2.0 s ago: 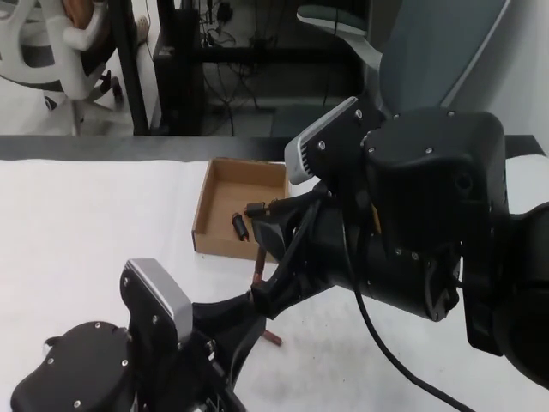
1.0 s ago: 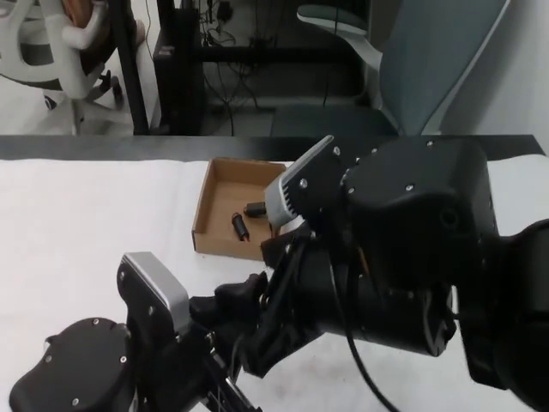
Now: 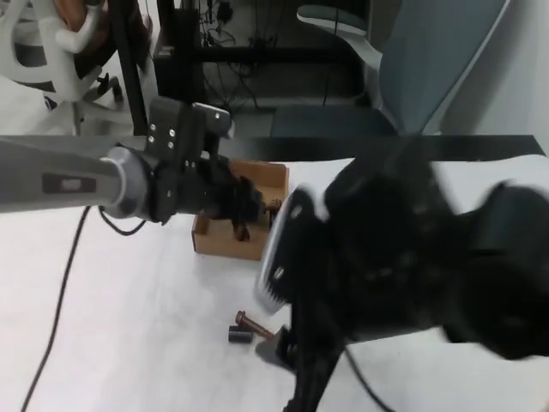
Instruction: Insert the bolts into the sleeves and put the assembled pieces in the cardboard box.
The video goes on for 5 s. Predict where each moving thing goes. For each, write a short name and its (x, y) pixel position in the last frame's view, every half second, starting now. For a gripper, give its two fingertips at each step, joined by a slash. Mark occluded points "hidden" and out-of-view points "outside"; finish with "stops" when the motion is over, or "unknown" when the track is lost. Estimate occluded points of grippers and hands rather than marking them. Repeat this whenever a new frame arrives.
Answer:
black cylindrical sleeve: (256, 209) (256, 227) hidden hidden hidden hidden hidden hidden hidden (256, 227) (256, 227)
rusty brown bolt: (258, 329) hidden hidden (258, 329) hidden (267, 318) (270, 314) (272, 310) (272, 307) (262, 305) (249, 270)
black cylindrical sleeve: (240, 335) hidden hidden (241, 333) (243, 320) (249, 296) (298, 317) (346, 338) (385, 354) hidden hidden
left gripper: (250, 196)/(258, 211) (194, 139)/(196, 150) (159, 122)/(160, 131) (160, 131)/(162, 142) (165, 139)/(167, 150) (186, 177)/(191, 185) (212, 223)/(226, 224) (237, 269)/(260, 262) (257, 304)/(285, 293) (254, 297)/(272, 295) (245, 261)/(257, 265)
right gripper: (258, 351)/(281, 332) (229, 375)/(242, 342) (234, 367)/(244, 336) (230, 338)/(237, 314) (241, 331)/(243, 312) (253, 289)/(255, 273) (316, 230)/(322, 215) (380, 170)/(389, 158) (433, 148)/(445, 137) (447, 277)/(458, 264) outside

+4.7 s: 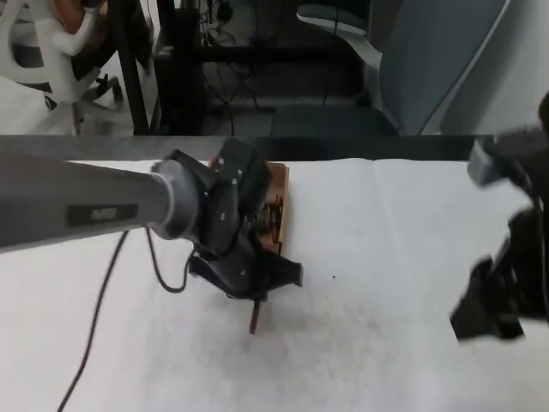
rusty brown bolt: (257, 305) (243, 247) (234, 213) hidden (224, 227) (242, 269) (245, 280) (247, 283) (256, 301) (265, 363) (295, 282)
black cylindrical sleeve: hidden hidden hidden hidden (313, 364) (277, 377) (277, 366) (270, 360) (264, 362) (265, 377) (295, 281)
left gripper: (253, 294)/(267, 295) (240, 239)/(251, 245) (227, 196)/(238, 207) (215, 177)/(229, 190) (215, 195)/(234, 209) (231, 237)/(252, 252) (235, 248)/(256, 263) (237, 250)/(259, 266) (246, 264)/(267, 282) (262, 319)/(294, 374) (212, 269)/(232, 297)
right gripper: (453, 328)/(463, 314) outside outside outside (301, 389)/(316, 362) (264, 403)/(282, 373) (263, 393)/(282, 363) (256, 388)/(275, 357) (249, 389)/(270, 356) (249, 402)/(270, 369) (282, 293)/(299, 272)

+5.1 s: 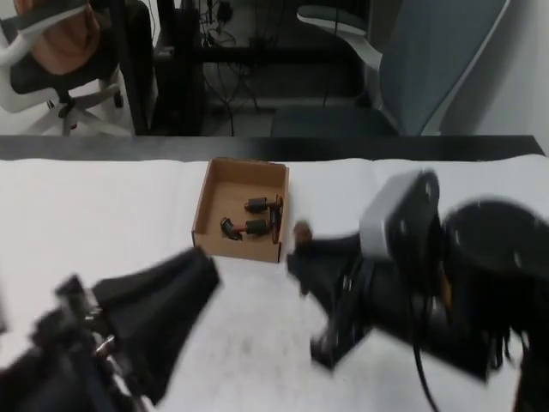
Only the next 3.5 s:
rusty brown bolt: (303, 257) (243, 181) hidden (242, 197) stops
black cylindrical sleeve: (303, 256) (244, 178) hidden (248, 197) stops
left gripper: (198, 253)/(215, 272) (172, 354)/(183, 368) (149, 306)/(162, 321) (94, 269)/(106, 282) outside (5, 311)/(15, 331) (16, 333)/(36, 361) (27, 354)/(56, 391)
right gripper: (290, 264)/(306, 247) (238, 188)/(250, 172) (235, 197)/(260, 166) (240, 146)/(262, 120) outside outside outside (505, 398)/(518, 384)

